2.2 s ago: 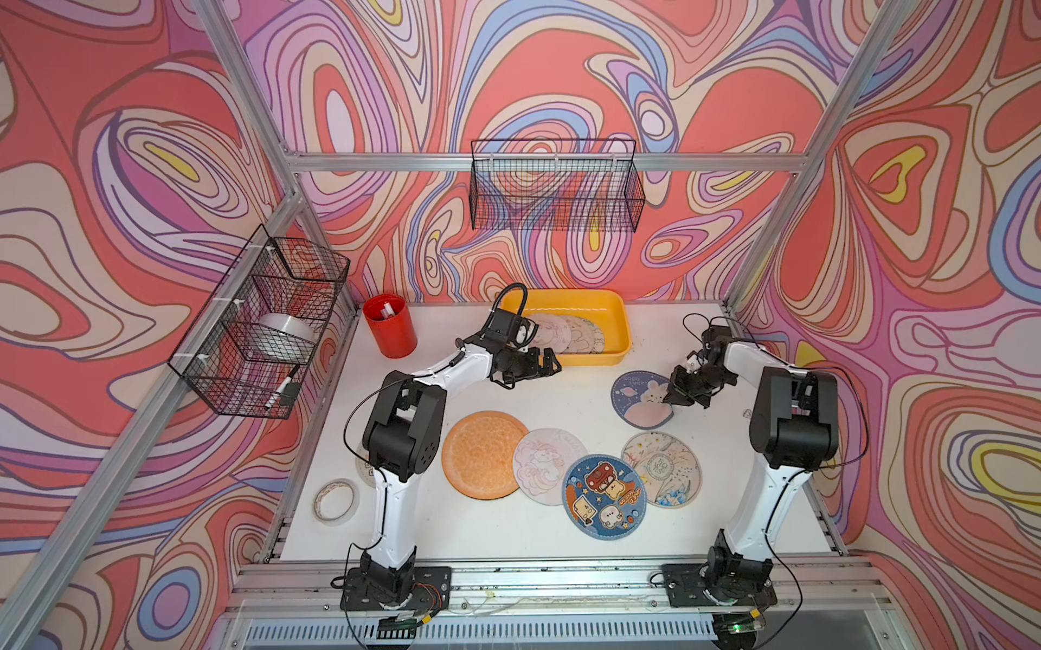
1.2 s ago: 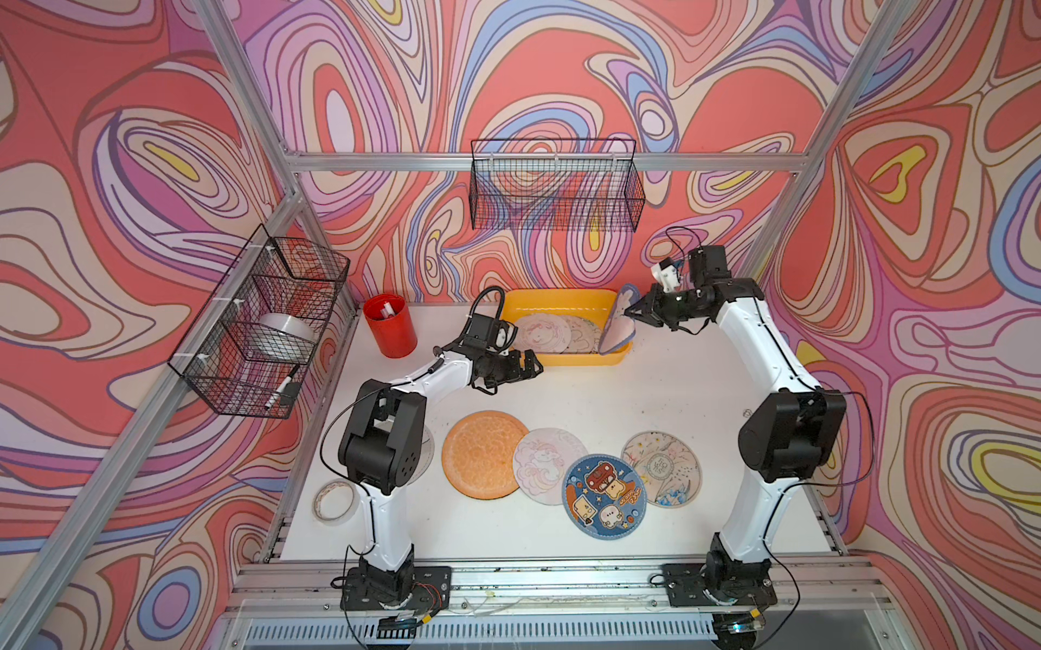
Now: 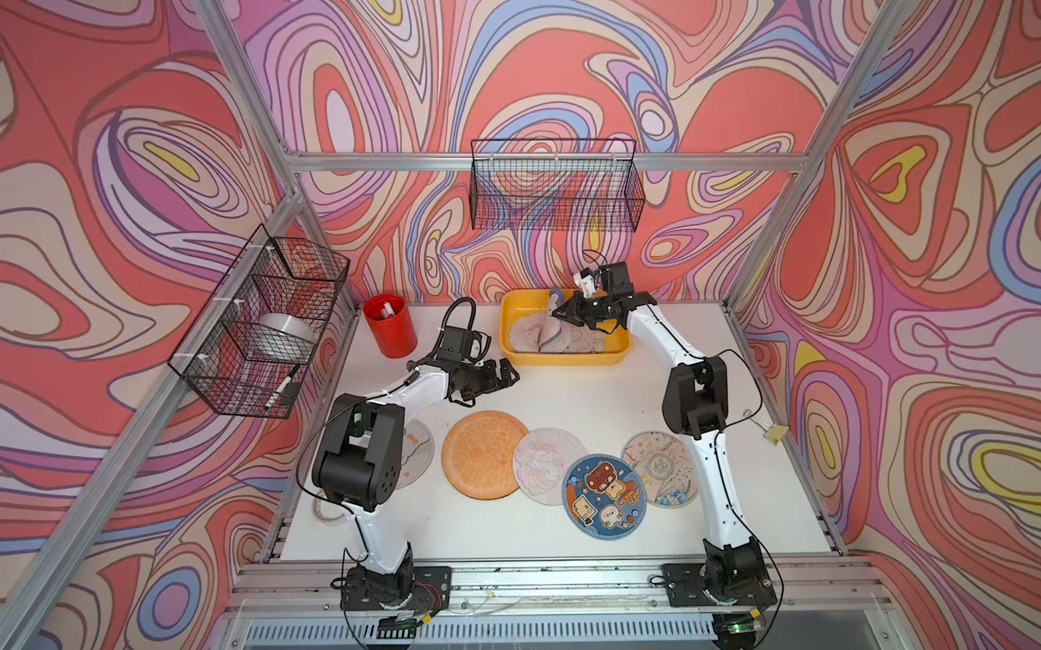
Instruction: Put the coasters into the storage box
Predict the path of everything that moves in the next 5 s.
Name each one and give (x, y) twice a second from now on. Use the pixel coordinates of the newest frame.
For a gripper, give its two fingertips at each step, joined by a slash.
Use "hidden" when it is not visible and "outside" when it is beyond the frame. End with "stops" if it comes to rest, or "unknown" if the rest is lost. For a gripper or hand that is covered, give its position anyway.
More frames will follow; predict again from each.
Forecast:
robot's left gripper: (488, 388)/(518, 378) (486, 389)/(517, 378) (482, 393)/(513, 383) (436, 415)/(469, 397) (383, 444)/(416, 418) (363, 465)/(394, 435) (360, 473)/(390, 441) (363, 478)/(391, 444) (365, 478)/(392, 444) (376, 473)/(404, 440) (375, 476)/(402, 441)
robot's right gripper: (554, 313)/(555, 314) (576, 334)/(579, 335) (577, 331)/(599, 340) (579, 328)/(606, 338) (573, 329)/(601, 339) (571, 323)/(599, 332) (570, 319)/(599, 328) stops

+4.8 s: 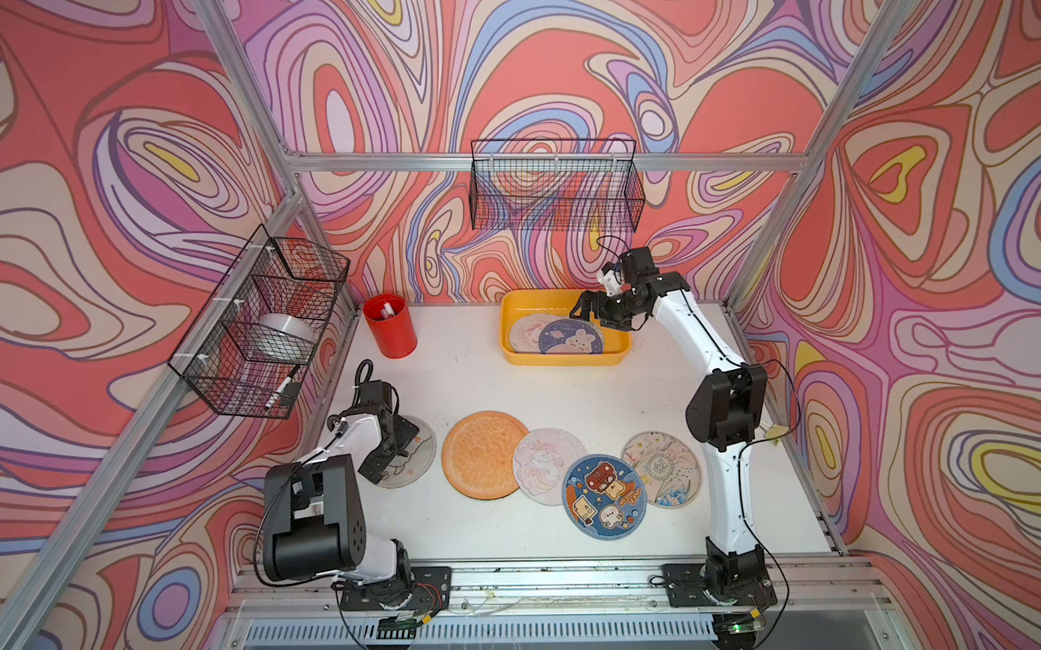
grey cartoon coaster: (397, 452) (397, 452) (398, 450) (400, 447) (408, 437) (414, 430) (419, 425) (434, 397) (476, 352) (531, 323) (550, 320)
robot's left gripper: (378, 473)/(405, 440) (372, 479)/(399, 445) (371, 492)/(398, 457) (370, 474)/(394, 440) (379, 457)/(394, 435) (398, 436)/(398, 435) (402, 428)/(403, 427) (418, 379)/(419, 378) (471, 329)/(472, 328) (534, 296)/(535, 295) (547, 302)/(547, 302)
robot's right gripper: (571, 316)/(600, 324) (571, 316)/(600, 323) (571, 316)/(600, 323) (572, 316)/(601, 323) (572, 316)/(601, 323) (572, 318)/(601, 325) (570, 326)/(599, 334) (570, 330)/(598, 339) (574, 337)/(602, 347) (576, 344)/(605, 355) (582, 341)/(610, 352)

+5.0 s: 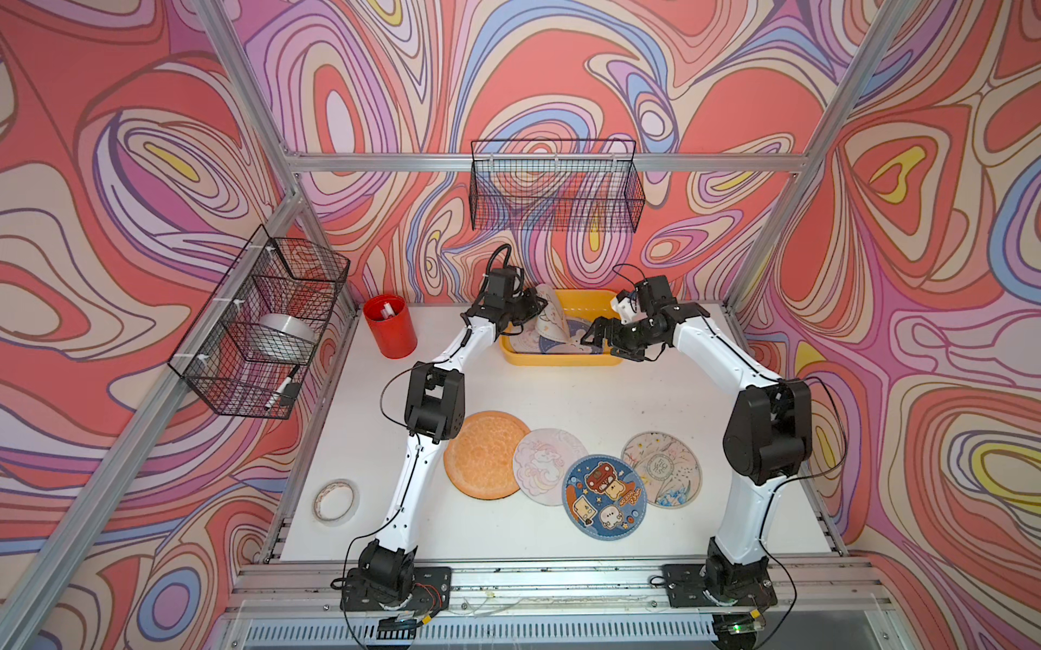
robot's left gripper: (547, 302)/(547, 302) (519, 330)/(537, 321) (510, 328)/(538, 314) (504, 339)/(533, 325) (513, 372)/(544, 362) (546, 423)/(577, 422) (563, 450)/(581, 453) (572, 461)/(587, 465) (569, 469)/(582, 473) stops
robot's right gripper: (582, 341)/(610, 352) (583, 342)/(612, 353) (590, 351)/(621, 364) (603, 401)/(637, 417) (607, 441)/(644, 458) (611, 460)/(647, 477) (616, 467)/(649, 482) (618, 475)/(649, 487) (615, 476)/(645, 488) stops

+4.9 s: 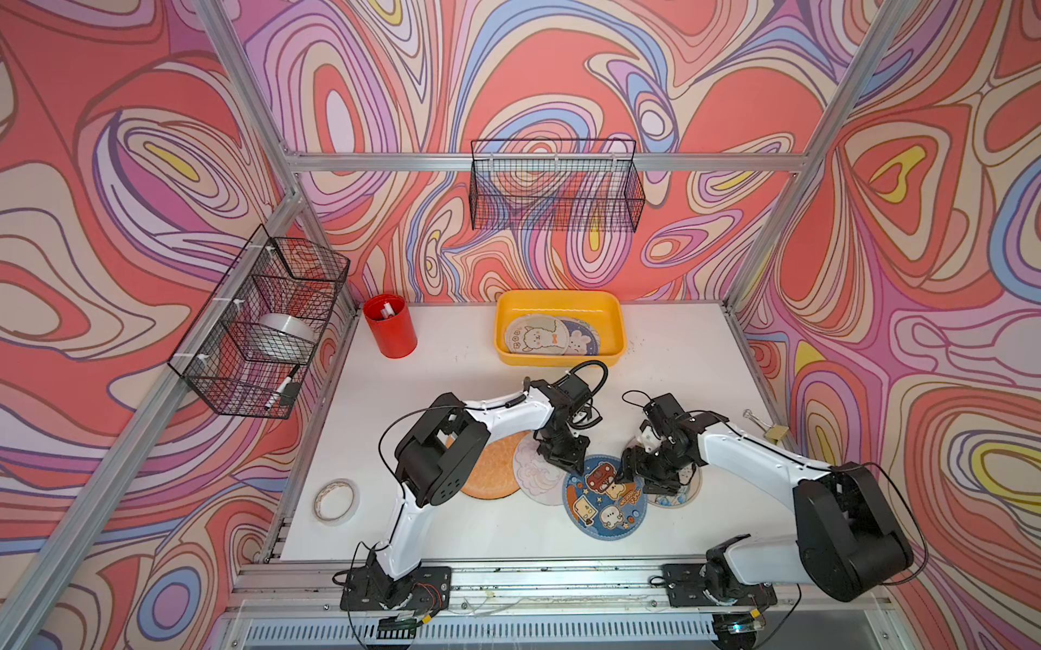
blue toast-pattern coaster: (603, 496) (603, 496) (605, 496) (605, 496) (604, 495) (602, 478) (592, 423) (557, 365) (532, 326) (558, 332) (563, 333)
robot's left gripper: (573, 472)/(582, 474) (575, 473)/(583, 475) (576, 474)/(583, 475) (576, 474)/(582, 476) (576, 474)/(582, 476) (571, 467)/(581, 470) (538, 426)/(565, 428) (499, 417)/(533, 412) (483, 422)/(515, 412) stops
robot's right gripper: (616, 482)/(643, 491) (622, 480)/(650, 489) (617, 486)/(645, 493) (619, 487)/(647, 494) (619, 490)/(636, 494) (620, 470)/(622, 470) (597, 413)/(599, 413) (559, 353)/(561, 353) (537, 315)/(538, 316) (576, 320)/(587, 324) (582, 328)/(604, 336)

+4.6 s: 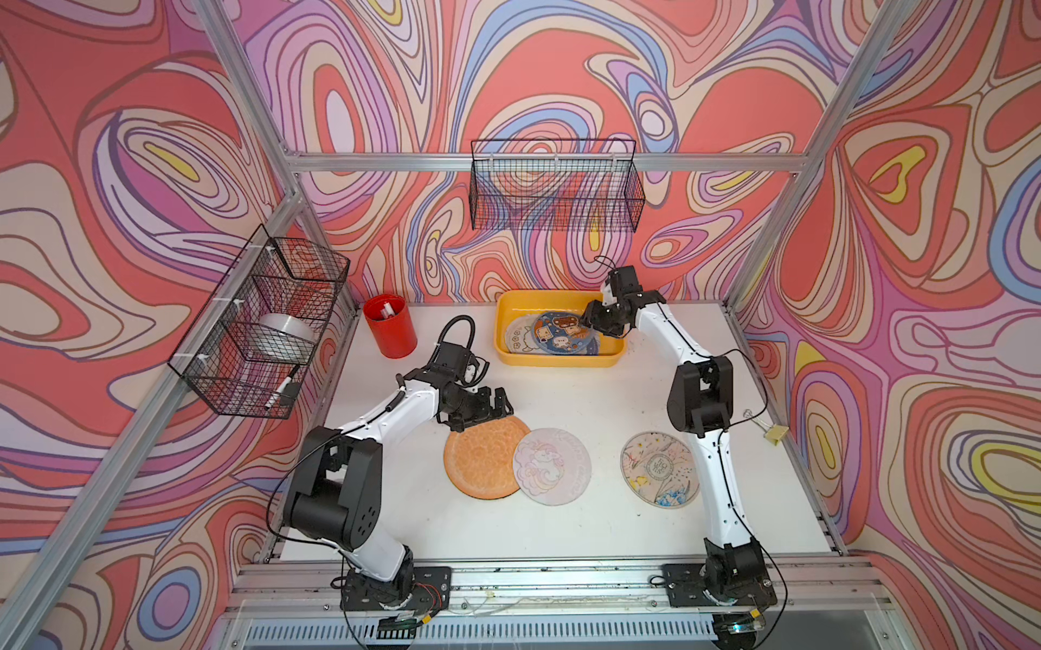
pale pink coaster: (551, 466) (551, 466) (551, 466) (552, 466) (552, 466) (553, 466) (553, 466) (553, 466) (544, 428) (533, 380) (526, 337)
robot's left gripper: (478, 421)/(512, 412) (483, 432)/(518, 422) (501, 454)/(532, 448) (513, 455)/(536, 452) (516, 455)/(536, 453) (516, 455)/(535, 454) (516, 456)/(536, 454) (516, 456)/(536, 454) (502, 443)/(535, 438) (482, 444)/(519, 434) (478, 450)/(515, 438)
robot's right gripper: (580, 321)/(595, 327) (583, 327)/(606, 336) (582, 389)/(604, 397) (578, 436)/(599, 441) (580, 453)/(601, 457) (579, 465)/(600, 467) (570, 460)/(590, 462) (577, 462)/(579, 462) (569, 431)/(570, 431) (550, 376)/(552, 376) (530, 332)/(532, 332)

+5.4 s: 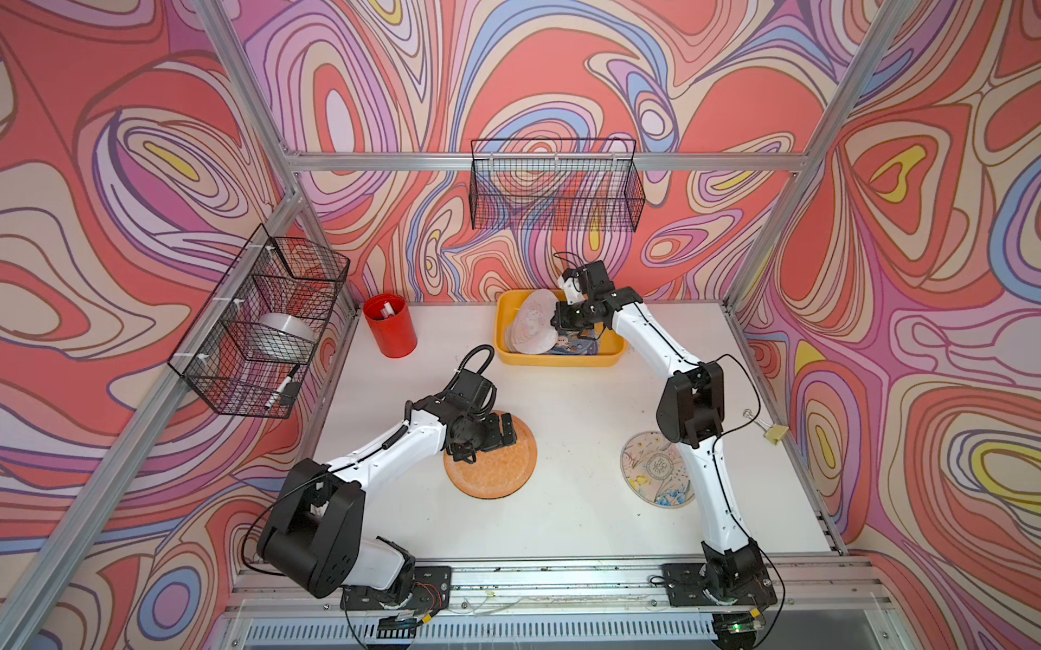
pale pink coaster: (535, 322) (555, 331) stops
orange coaster: (490, 455) (490, 455) (490, 455) (493, 453) (512, 448) (537, 447) stops
robot's left gripper: (477, 450)/(514, 438) (472, 454)/(510, 441) (452, 458)/(490, 443) (439, 471)/(476, 452) (467, 451)/(502, 436) (489, 450)/(525, 441) stops
robot's right gripper: (553, 322)/(554, 322) (573, 328)/(585, 330) (574, 327)/(594, 329) (569, 344)/(595, 348) (553, 397)/(579, 400) (560, 418)/(588, 422) (563, 433)/(588, 436) (564, 442)/(588, 445) stops

